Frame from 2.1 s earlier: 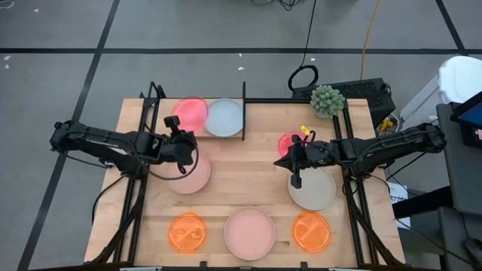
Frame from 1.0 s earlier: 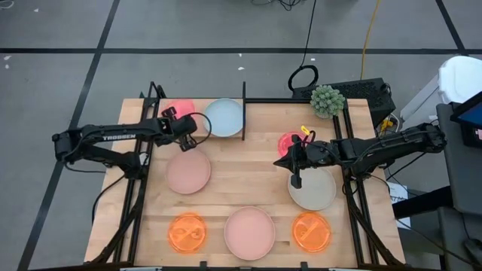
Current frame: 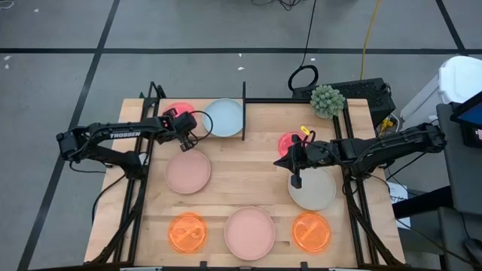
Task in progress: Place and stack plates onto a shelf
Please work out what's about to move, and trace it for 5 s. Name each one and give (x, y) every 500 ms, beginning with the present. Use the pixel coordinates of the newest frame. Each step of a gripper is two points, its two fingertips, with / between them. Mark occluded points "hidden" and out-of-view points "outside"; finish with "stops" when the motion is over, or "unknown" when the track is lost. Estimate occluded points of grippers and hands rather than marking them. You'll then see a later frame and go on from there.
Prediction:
robot's left gripper: (185, 127)/(185, 128) (185, 125)/(188, 129) (192, 130)/(195, 135) (202, 151)/(203, 158) (204, 160)/(205, 167) stops
robot's right gripper: (273, 164)/(273, 164) (273, 164)/(273, 164) (273, 164)/(273, 164) (274, 173)/(274, 173) (278, 204)/(278, 204) (281, 221)/(282, 220) (295, 223)/(296, 214) (297, 214)/(300, 206) (296, 207)/(299, 200) (298, 204)/(298, 203) (296, 207)/(296, 207)

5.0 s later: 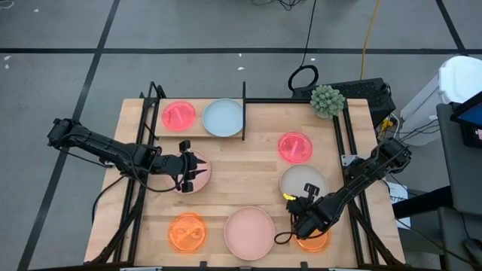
light grey plate: (304, 187) (296, 192) (281, 185) (262, 171) (236, 151) (218, 128) (214, 112) (214, 113) (216, 114) stops
robot's left gripper: (206, 163)/(207, 170) (206, 163)/(207, 170) (206, 163)/(206, 170) (205, 170)/(205, 177) (203, 178)/(203, 185) stops
robot's right gripper: (296, 207)/(296, 207) (293, 210)/(293, 210) (282, 207)/(282, 207) (261, 193)/(261, 193) (237, 177)/(237, 177) (222, 151)/(222, 151) (217, 132)/(217, 132) (215, 135)/(215, 135) (218, 134)/(218, 134) (221, 136)/(221, 136) (223, 136)/(223, 136)

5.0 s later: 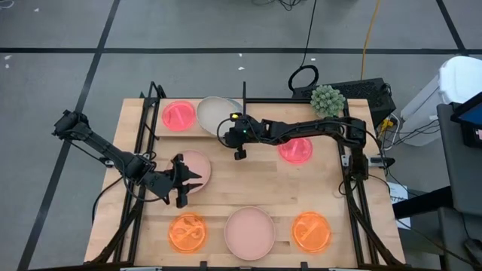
translucent hot pink plate: (295, 148) (295, 148) (295, 148) (295, 148) (295, 148) (295, 148) (295, 148) (295, 148) (295, 148) (292, 150) (280, 156)
robot's right gripper: (223, 136)/(223, 136) (225, 134)/(225, 134) (226, 134)/(226, 133) (227, 134)/(227, 128) (229, 150)/(229, 141) (254, 179)/(254, 172) (281, 175)/(281, 169) (294, 169)/(295, 164) (296, 166)/(297, 162) (295, 164)/(295, 163) (279, 168)/(279, 168)

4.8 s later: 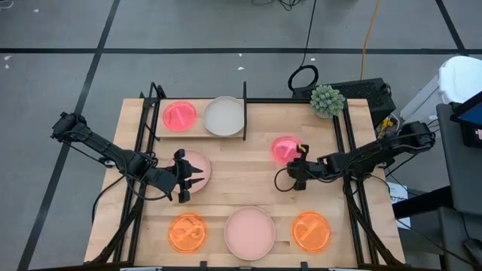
translucent hot pink plate: (288, 151) (267, 163) (264, 175) (257, 187) (255, 195) (255, 196) (253, 195) (254, 194) (253, 194) (253, 194) (248, 188)
robot's left gripper: (203, 172)/(204, 179) (208, 177)/(208, 185) (221, 183)/(220, 195) (222, 186)/(220, 201) (231, 194)/(228, 205) (236, 198)/(233, 205) (238, 199)/(236, 205) (238, 199)/(236, 204) (237, 200)/(236, 201) stops
robot's right gripper: (286, 164)/(286, 164) (272, 179)/(272, 179) (272, 192)/(272, 192) (267, 202)/(267, 202) (265, 209)/(265, 209) (265, 211)/(265, 211) (264, 208)/(264, 208) (264, 207)/(264, 207) (264, 207)/(264, 207) (261, 207)/(261, 205) (260, 208)/(256, 197)

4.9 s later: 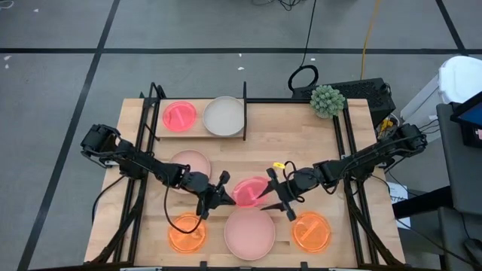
translucent hot pink plate: (251, 192) (237, 171) (222, 151) (203, 129) (187, 116) (179, 112) (176, 110) (176, 111) stops
robot's left gripper: (235, 204)/(235, 204) (231, 190)/(231, 190) (214, 168)/(214, 168) (201, 146)/(201, 146) (190, 130)/(190, 130) (184, 126)/(185, 126) (182, 123)/(182, 123) (182, 124)/(182, 124) (184, 124)/(184, 124) (184, 122)/(186, 125) (183, 121)/(188, 127)
robot's right gripper: (260, 209)/(256, 199) (272, 193)/(270, 180) (281, 192)/(280, 180) stops

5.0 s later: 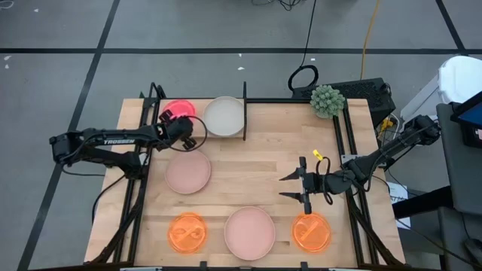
large pale pink plate: (250, 233) (250, 233) (250, 233) (250, 233) (250, 233) (249, 233) (248, 233) (247, 233) (248, 230) (248, 224) (238, 208)
robot's left gripper: (183, 121)/(188, 127) (187, 121)/(194, 129) (191, 126)/(197, 136) stops
robot's right gripper: (279, 193)/(279, 181) (280, 200)/(278, 188) (269, 216)/(265, 204) (268, 238)/(263, 227) (276, 251)/(273, 243) (274, 248)/(272, 244) (274, 244)/(271, 241) (271, 242)/(269, 239) (269, 240)/(267, 237) (267, 239)/(266, 239) (254, 231)/(254, 231)

